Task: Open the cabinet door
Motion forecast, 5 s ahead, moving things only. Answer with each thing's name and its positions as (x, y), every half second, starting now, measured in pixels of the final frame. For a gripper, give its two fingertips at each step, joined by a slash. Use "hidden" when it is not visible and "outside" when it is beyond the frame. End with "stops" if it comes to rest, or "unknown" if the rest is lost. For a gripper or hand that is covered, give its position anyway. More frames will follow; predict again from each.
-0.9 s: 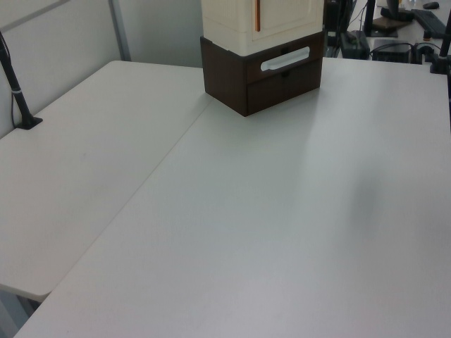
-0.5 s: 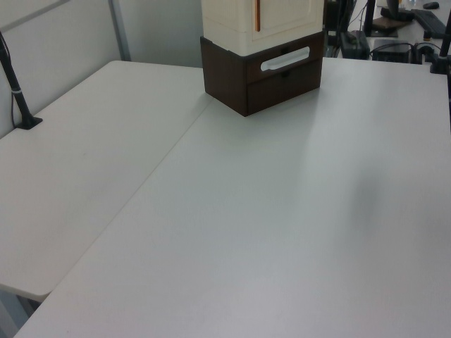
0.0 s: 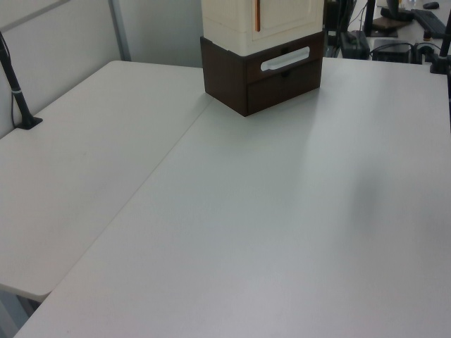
gripper: (342, 33)/(332, 46) (333, 27)/(321, 39) (310, 14)/(292, 24) outside/(271, 6) (274, 3)/(251, 11) (266, 2)/(248, 9) (267, 5)/(252, 10) (259, 9)/(255, 11) (260, 10)/(257, 11) (280, 18)/(272, 20) (302, 12)/(280, 16)

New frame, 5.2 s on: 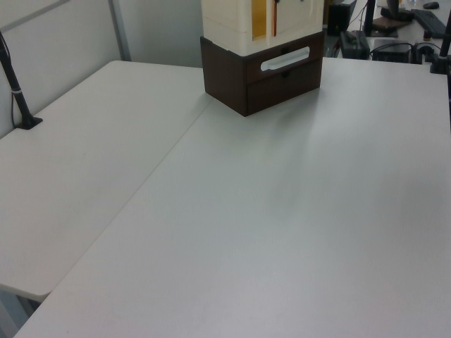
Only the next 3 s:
cream cabinet door with brown handle: (290, 16) (290, 16) (290, 16) (297, 17) (321, 19) (341, 16) (349, 14)
gripper: outside/(275, 1) outside outside outside/(258, 2) outside/(283, 10) outside/(324, 4) (338, 3)/(324, 13)

